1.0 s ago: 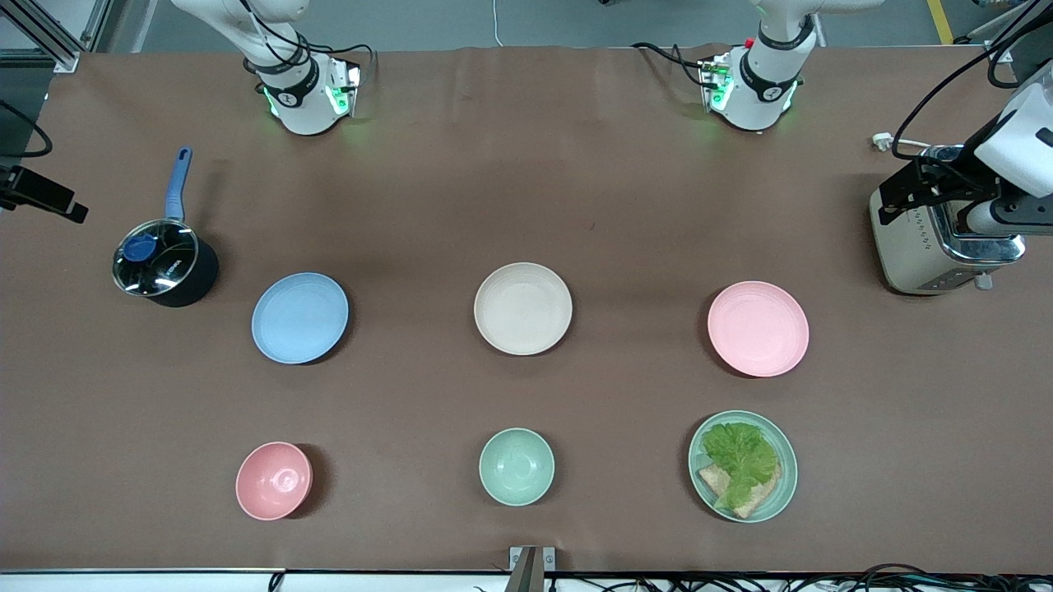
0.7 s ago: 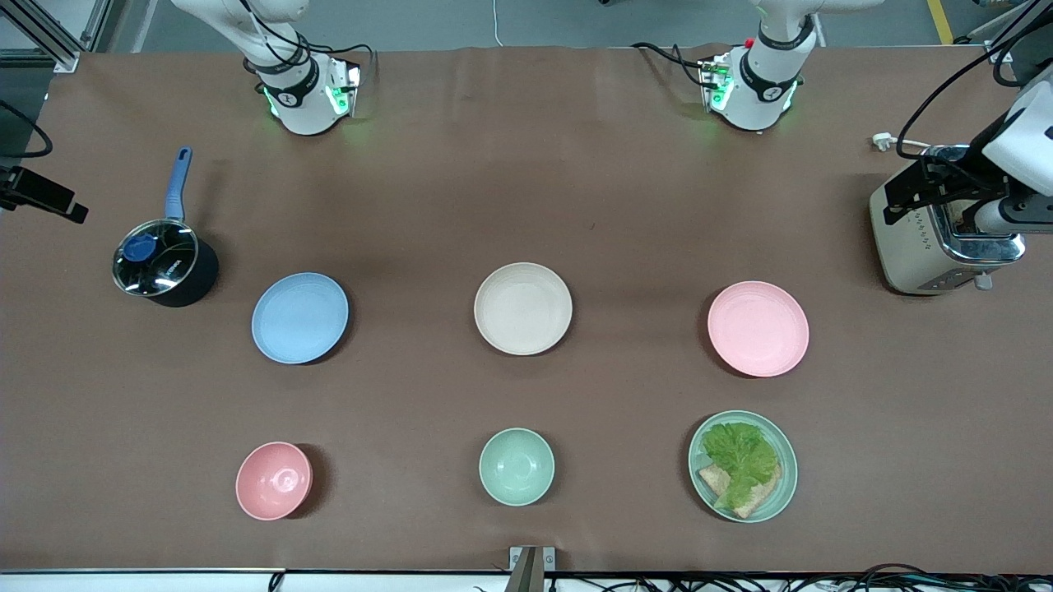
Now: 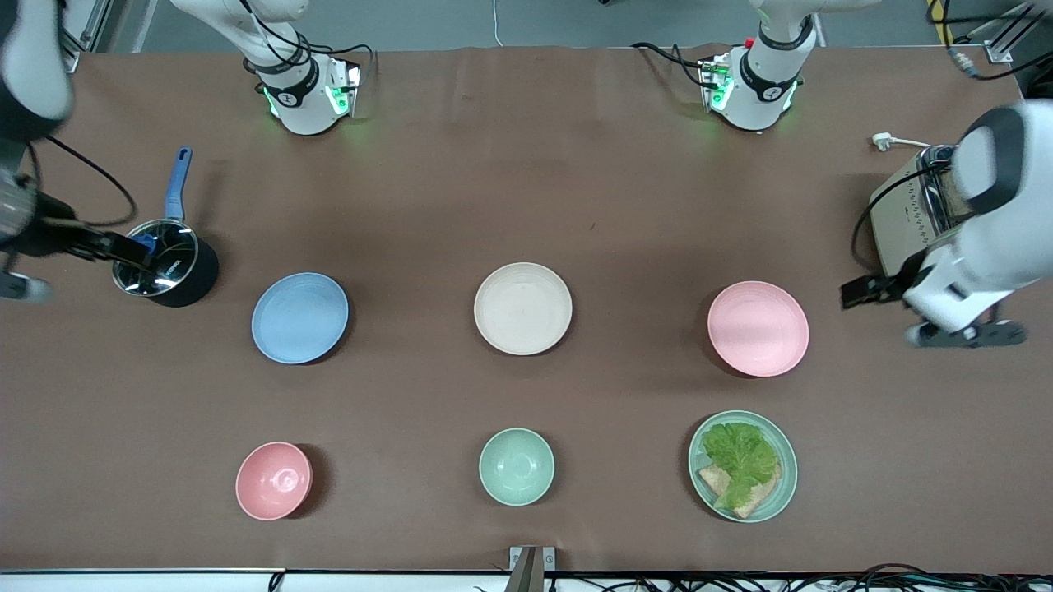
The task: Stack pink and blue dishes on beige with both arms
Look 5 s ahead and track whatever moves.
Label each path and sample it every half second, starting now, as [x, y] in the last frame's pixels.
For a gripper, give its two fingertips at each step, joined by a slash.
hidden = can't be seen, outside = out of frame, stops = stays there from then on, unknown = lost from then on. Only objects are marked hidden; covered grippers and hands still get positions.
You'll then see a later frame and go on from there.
pink plate: [758, 329] [758, 329] [758, 329] [758, 329] [758, 329] [722, 330] [609, 307] [550, 298] [532, 299] [528, 304] [525, 307]
blue plate: [299, 317] [299, 317] [299, 317] [299, 317] [299, 317] [299, 317] [300, 317] [308, 317] [297, 314] [349, 309] [403, 302]
robot's left gripper: [843, 306]/[899, 305] [808, 325]/[854, 325] [802, 332]/[837, 334] [795, 331]/[816, 332] [802, 334]/[804, 334] [785, 336]/[788, 337] [659, 308]/[661, 308] [597, 295]/[599, 295] [578, 295]/[580, 295] [574, 303]/[577, 303] [555, 303]/[584, 302]
robot's right gripper: [99, 257]/[153, 266] [183, 307]/[229, 310] [216, 318]/[254, 315] [230, 318]/[262, 310] [243, 319]/[269, 311] [255, 319]/[273, 314] [263, 318]/[274, 315] [269, 319]/[271, 318] [259, 315]/[261, 315] [289, 305]/[291, 304] [364, 297]/[367, 297]

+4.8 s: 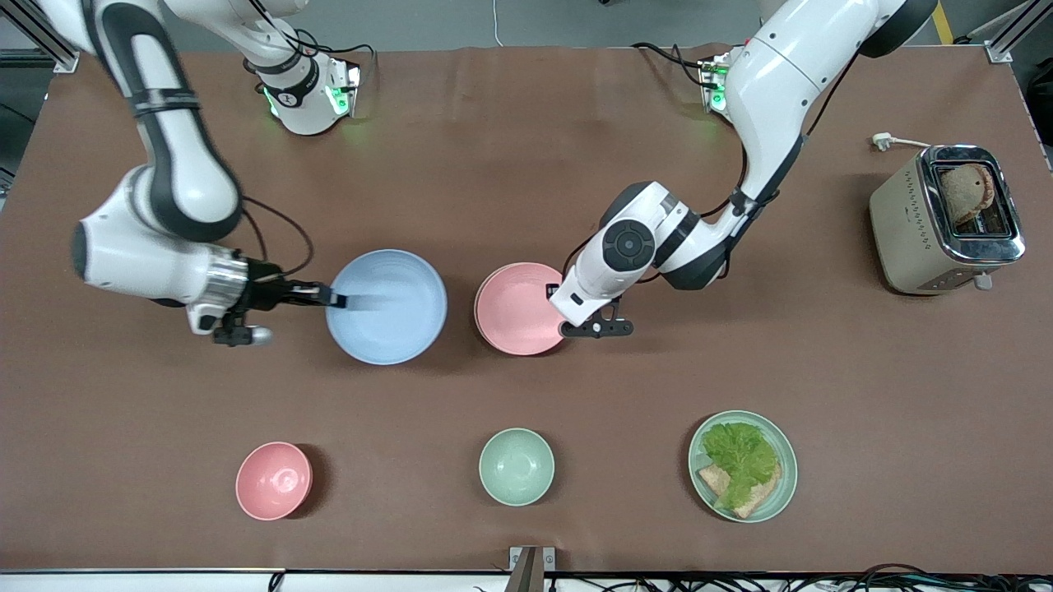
blue plate: [387, 306] [438, 295] [487, 288] [519, 287] [531, 288] [531, 292] [528, 297] stops
robot's left gripper: [561, 302]/[581, 301] [609, 327]/[658, 320] [827, 339]/[891, 326] [926, 271]/[1005, 261] [933, 214]/[1009, 210] [923, 194]/[996, 190] [912, 185]/[985, 182] [913, 185]/[985, 182] [913, 186]/[986, 183] [908, 185]/[980, 183] [903, 182]/[973, 181]
robot's right gripper: [339, 302]/[342, 302] [398, 285]/[401, 285] [446, 284]/[448, 283] [480, 284]/[483, 283] [489, 283]/[492, 283] [488, 286]/[493, 286] [473, 294]/[496, 293] [424, 325]/[460, 325] [323, 315]/[366, 308] [171, 308]/[232, 303] outside/[47, 258]

